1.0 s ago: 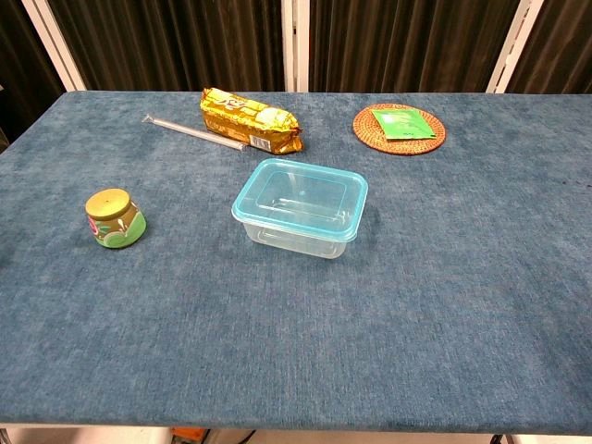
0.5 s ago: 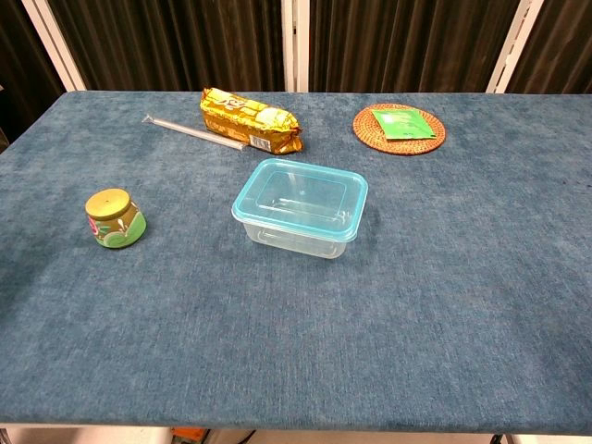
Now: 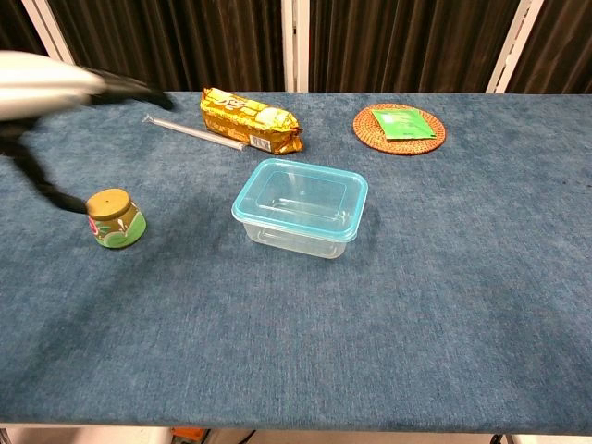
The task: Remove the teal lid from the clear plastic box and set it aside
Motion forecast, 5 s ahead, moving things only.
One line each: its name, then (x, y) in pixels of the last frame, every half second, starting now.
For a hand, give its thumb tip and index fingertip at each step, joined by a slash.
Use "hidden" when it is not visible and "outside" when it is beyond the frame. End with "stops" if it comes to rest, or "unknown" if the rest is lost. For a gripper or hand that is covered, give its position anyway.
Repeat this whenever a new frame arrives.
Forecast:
teal plastic lid: (302, 197) (302, 197) (302, 197) (305, 189) (305, 183) (305, 189) (306, 189) (304, 188) (302, 187) (301, 184) (300, 179)
clear plastic box: (300, 210) (300, 210) (300, 210) (303, 202) (304, 195) (304, 200) (305, 200) (303, 199) (302, 198) (299, 197) (298, 194)
left robot hand: (86, 209)/(171, 106) (199, 224)/(286, 154) (239, 228)/(318, 163) (253, 225)/(319, 158) (260, 221)/(310, 155) (261, 229)/(309, 160) (263, 229)/(310, 160) (261, 228)/(308, 160) (259, 228)/(306, 159) (257, 228)/(304, 158) (255, 224)/(304, 154)
right robot hand: outside outside outside outside outside (394, 223)/(340, 111) (358, 231)/(304, 123) (352, 229)/(299, 121) (350, 224)/(298, 113) (345, 214)/(297, 98) (340, 203)/(327, 160)

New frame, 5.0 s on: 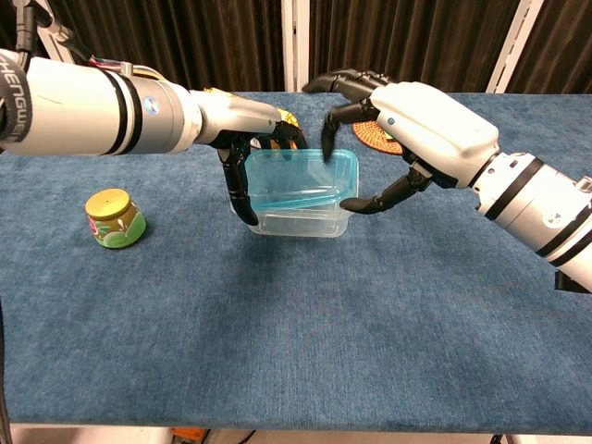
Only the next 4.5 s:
teal plastic lid: (300, 179) (305, 178) (306, 171) (309, 152) (315, 135) (328, 103) (374, 80) (457, 97) (464, 135) (453, 203)
left robot hand: (255, 224)/(304, 154) (261, 225)/(310, 152) (263, 225)/(313, 144) (260, 220)/(311, 136) (255, 207)/(301, 120) (242, 189)/(279, 108) (201, 159)/(241, 70) (118, 115)/(153, 8) (19, 130)/(45, 17) outside
right robot hand: (340, 203)/(327, 160) (333, 202)/(336, 172) (339, 191)/(365, 176) (344, 171)/(390, 165) (357, 157)/(410, 153) (375, 143)/(420, 140) (424, 121)/(468, 116) (497, 129)/(541, 121) (498, 169)/(531, 160) (530, 190)/(477, 83)

